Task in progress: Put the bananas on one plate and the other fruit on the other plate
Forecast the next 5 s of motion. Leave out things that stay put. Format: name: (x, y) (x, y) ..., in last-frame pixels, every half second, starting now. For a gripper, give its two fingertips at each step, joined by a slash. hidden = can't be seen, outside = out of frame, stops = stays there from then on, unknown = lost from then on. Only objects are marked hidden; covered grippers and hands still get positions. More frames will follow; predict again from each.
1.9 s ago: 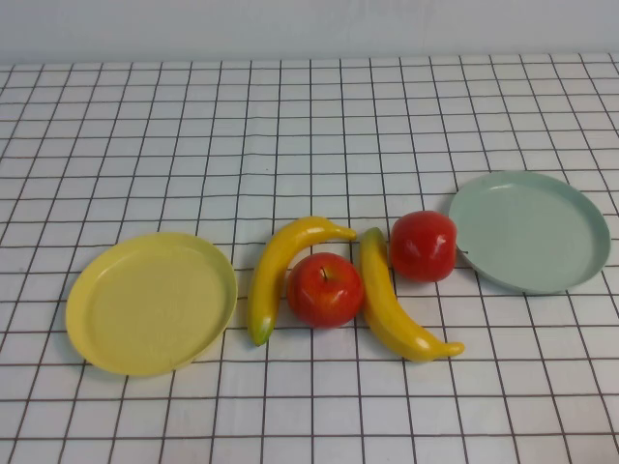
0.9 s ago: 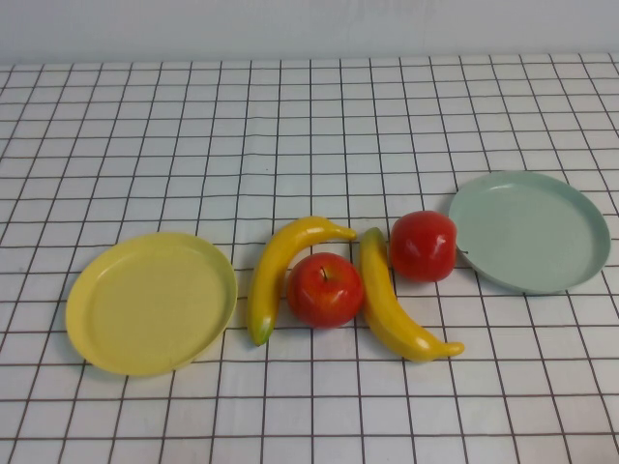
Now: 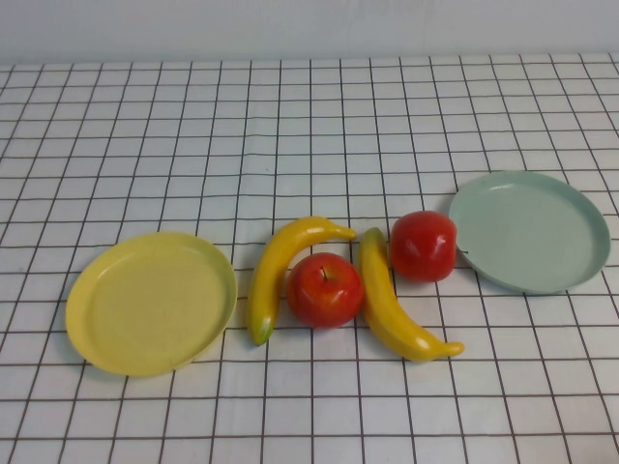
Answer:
round red apple: (325, 290) (325, 290) (325, 290) (325, 290) (325, 290) (305, 262) (286, 234) (266, 206) (155, 257) (126, 280) (126, 283)
robot's left gripper: outside outside (71, 247)/(71, 247) (201, 260)/(250, 293) (254, 253)/(308, 290) (295, 268)/(345, 305) (308, 269)/(351, 302) (228, 205)/(281, 231) (82, 262)/(140, 271) (94, 271)/(154, 280) (78, 228)/(148, 239)

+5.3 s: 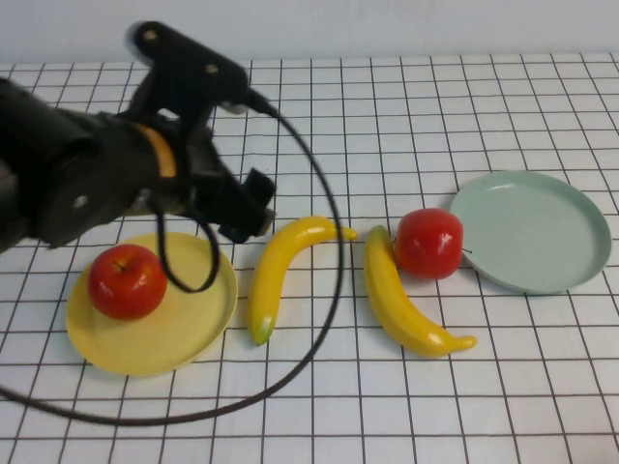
dark red apple: (428, 244) (428, 244) (428, 244) (430, 244) (432, 246) (344, 239) (257, 232) (206, 261) (200, 286) (193, 299) (191, 303)
robot's left gripper: (195, 159)/(259, 199) (370, 194)/(422, 224) (407, 210)/(460, 237) (411, 221)/(462, 249) (413, 223)/(459, 249) (410, 221)/(453, 248) (260, 176)/(306, 203) (178, 244)/(226, 263) (171, 263)/(228, 275) (139, 193)/(202, 213) (31, 223)/(48, 227)

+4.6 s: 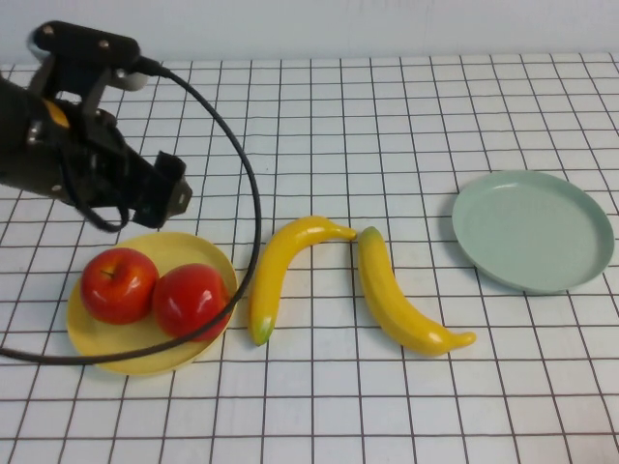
robot's left gripper: (117, 178)/(183, 201) (0, 253)/(6, 254) outside outside outside outside stops

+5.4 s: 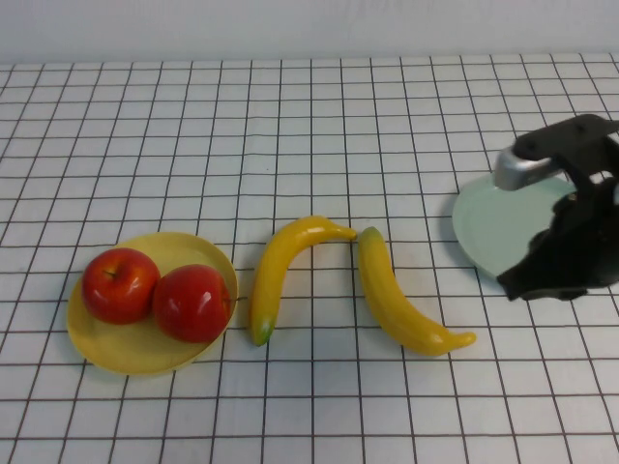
thick yellow banana: (396, 304) (396, 304) (446, 275) (496, 245) (546, 215) (551, 219) (555, 223) stops
slender curved banana: (280, 264) (280, 264) (280, 264) (280, 263) (280, 263) (280, 263) (280, 263) (280, 263) (280, 263) (305, 230) (347, 176)
robot's right gripper: (527, 287)/(527, 287) (397, 283)/(420, 267) (366, 309)/(399, 280) (385, 280)/(407, 264) (521, 217)/(552, 209) (538, 221)/(570, 216) (400, 182)/(437, 167) (289, 260)/(328, 251) (258, 269)/(297, 262) (264, 283)/(291, 278) (328, 190)/(358, 182)

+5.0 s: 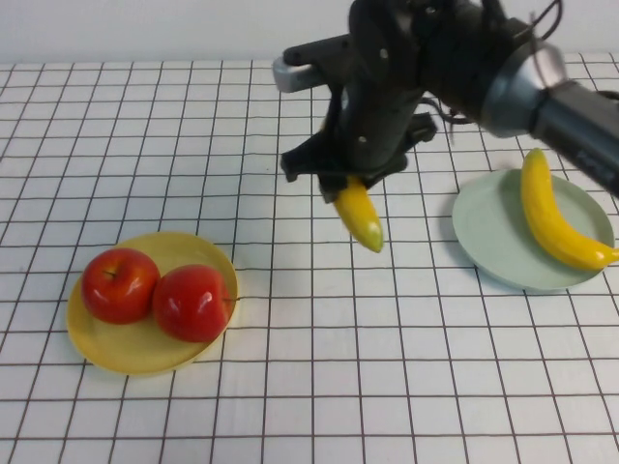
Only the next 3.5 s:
slender curved banana: (347, 176) (457, 196) (516, 217) (506, 231) stops
robot's right gripper: (328, 190)/(358, 182) (498, 238)/(530, 233) (497, 247)/(530, 241) (500, 211)/(515, 208) (614, 244)/(615, 244) outside outside outside

